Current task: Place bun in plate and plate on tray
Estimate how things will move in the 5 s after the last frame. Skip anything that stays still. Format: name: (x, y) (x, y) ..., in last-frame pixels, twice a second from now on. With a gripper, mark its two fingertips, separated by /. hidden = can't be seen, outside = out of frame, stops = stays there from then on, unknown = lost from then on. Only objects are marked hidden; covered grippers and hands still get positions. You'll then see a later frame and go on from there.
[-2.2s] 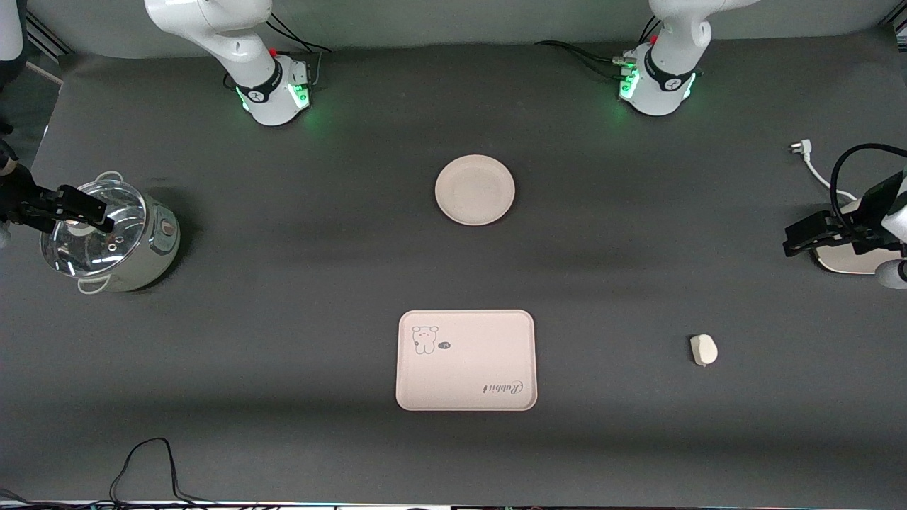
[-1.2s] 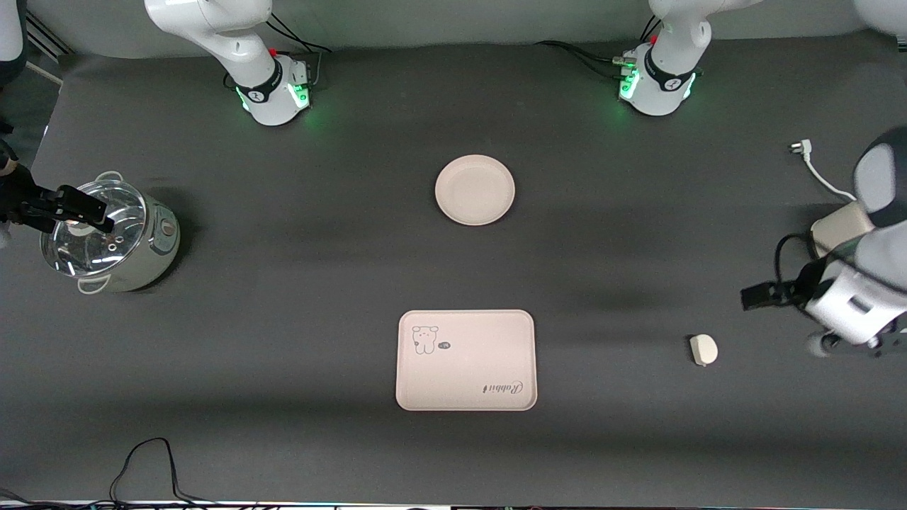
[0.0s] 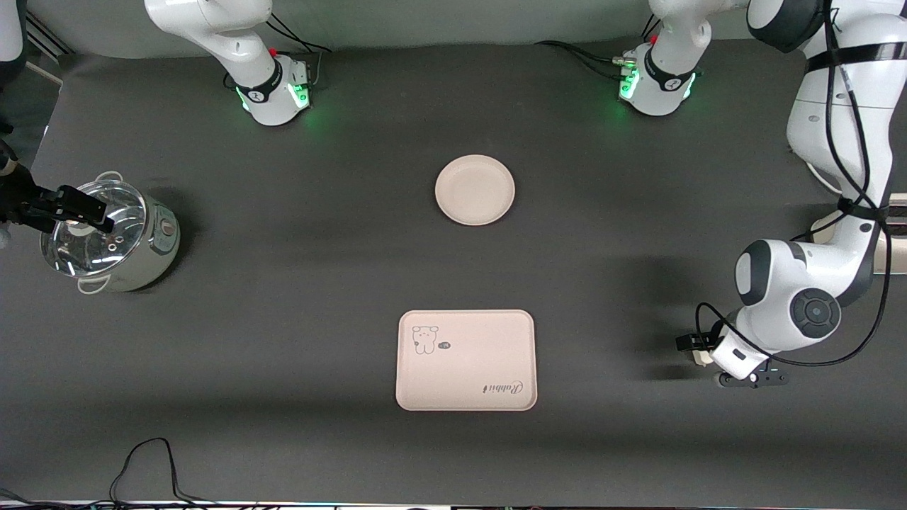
small white bun: (703, 348) (701, 351) (664, 327) (631, 302) hidden (498, 208) (491, 195) (486, 187) hidden hidden (482, 205)
robot's left gripper: (682, 347)/(721, 345) (692, 346)/(702, 345) (681, 344)/(685, 344) (594, 264)/(599, 264) (507, 208)/(512, 209) (490, 194)/(494, 194) (484, 179)/(487, 178) (481, 187)/(488, 186) (472, 193)/(505, 185) stops

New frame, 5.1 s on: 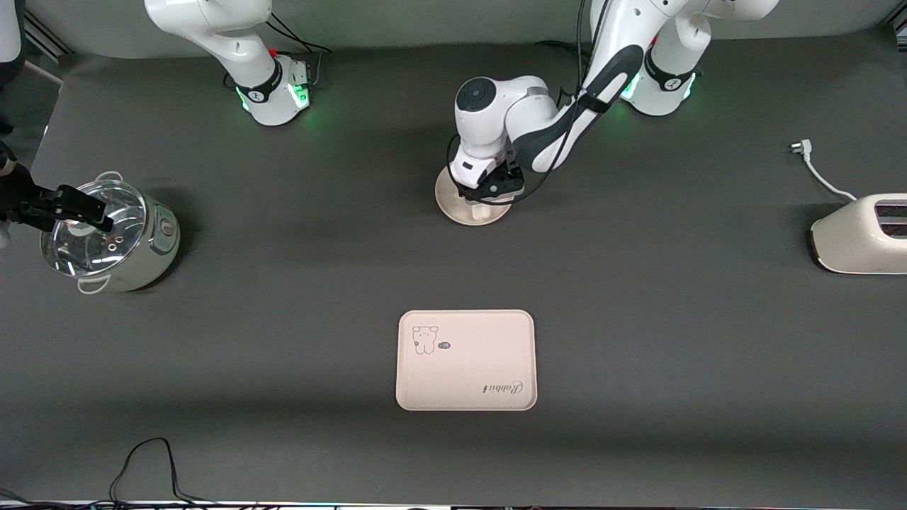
robot's left gripper: (473, 197)/(508, 189) (475, 202)/(510, 195) (535, 257)/(580, 256) (686, 276)/(744, 281) (784, 219)/(853, 220) (774, 229)/(837, 232) (762, 232)/(823, 234) (749, 234)/(808, 235) (755, 230)/(814, 230) (761, 226)/(822, 224) (764, 225)/(825, 223)
robot's right gripper: (55, 226)/(108, 227) (54, 226)/(108, 227) (89, 228)/(141, 225) (262, 197)/(315, 193) (379, 153)/(430, 147) (399, 174)/(443, 167) (404, 190)/(442, 183) (415, 193)/(451, 188) (416, 201)/(449, 198) (423, 199)/(447, 197) (432, 199)/(440, 199)

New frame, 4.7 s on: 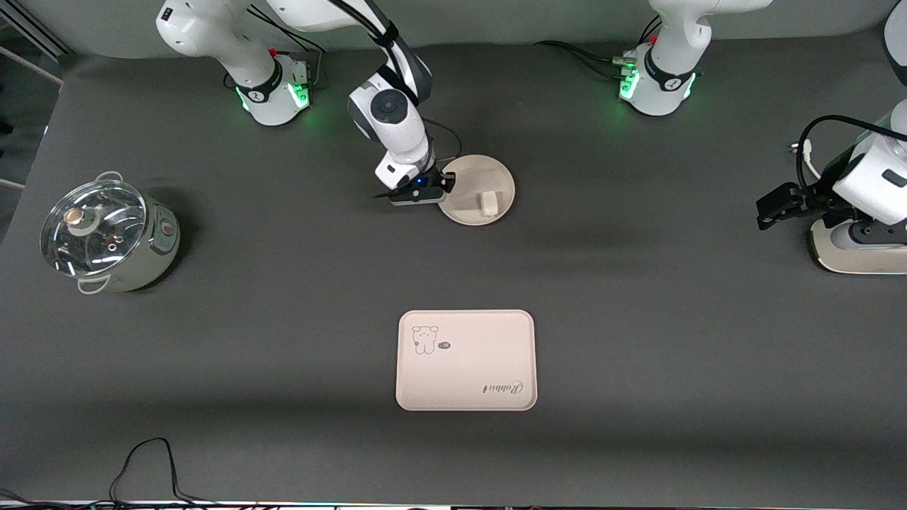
small white bun: (489, 203) (488, 205) (488, 217) (495, 197) (482, 228) (482, 310) (493, 367) (494, 379) (488, 378) stops
round cream plate: (475, 190) (475, 195) (478, 198) (482, 178) (469, 206) (469, 282) (481, 339) (484, 351) (478, 350) stops
robot's left gripper: (762, 224)/(823, 223) (768, 227)/(829, 225) (770, 228)/(832, 226) (762, 227)/(824, 226) (755, 227)/(816, 226) (753, 229)/(814, 228) (752, 229)/(813, 229) (751, 231)/(812, 230) (751, 231)/(811, 231) (750, 231)/(811, 231) (743, 230)/(803, 231)
robot's right gripper: (429, 199)/(442, 198) (434, 199)/(438, 199) (437, 198)/(439, 198) (439, 177)/(441, 177) (423, 205)/(425, 205) (423, 276)/(425, 276) (434, 345)/(436, 345) (437, 343)/(439, 343) (432, 344)/(435, 344) (413, 348)/(441, 350) (336, 317)/(381, 318)

